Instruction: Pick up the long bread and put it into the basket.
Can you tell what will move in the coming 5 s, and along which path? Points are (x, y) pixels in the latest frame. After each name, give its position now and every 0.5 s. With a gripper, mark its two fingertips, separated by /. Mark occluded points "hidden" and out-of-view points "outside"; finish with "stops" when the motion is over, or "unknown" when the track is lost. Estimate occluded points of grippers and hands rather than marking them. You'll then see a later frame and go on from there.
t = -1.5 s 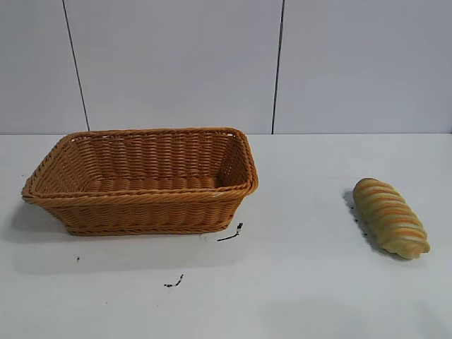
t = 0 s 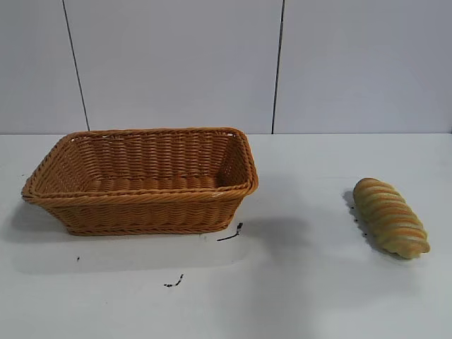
long striped bread: (391, 218) (391, 218) (391, 218) (391, 218) (393, 218) (402, 154) (354, 82) (226, 74) (152, 122) (141, 167) (137, 179)
black robot gripper: outside outside (361, 210)/(428, 208) (360, 217)/(420, 216) (381, 214)/(405, 211) (389, 152)/(413, 148) (341, 81)/(364, 76) (214, 76)/(232, 70) (144, 129)/(157, 121) (149, 149)/(169, 142) (165, 109)/(204, 102)

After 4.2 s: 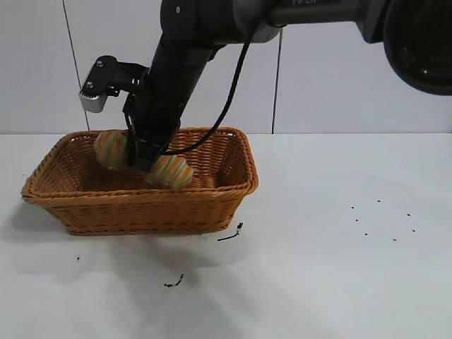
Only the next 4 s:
long striped bread: (143, 160) (139, 172) (135, 184) stops
black robot gripper: (141, 170)/(150, 162) (156, 130)/(186, 123) (172, 89)/(221, 83) (249, 76)/(304, 72) (346, 70)/(402, 71) outside outside outside outside

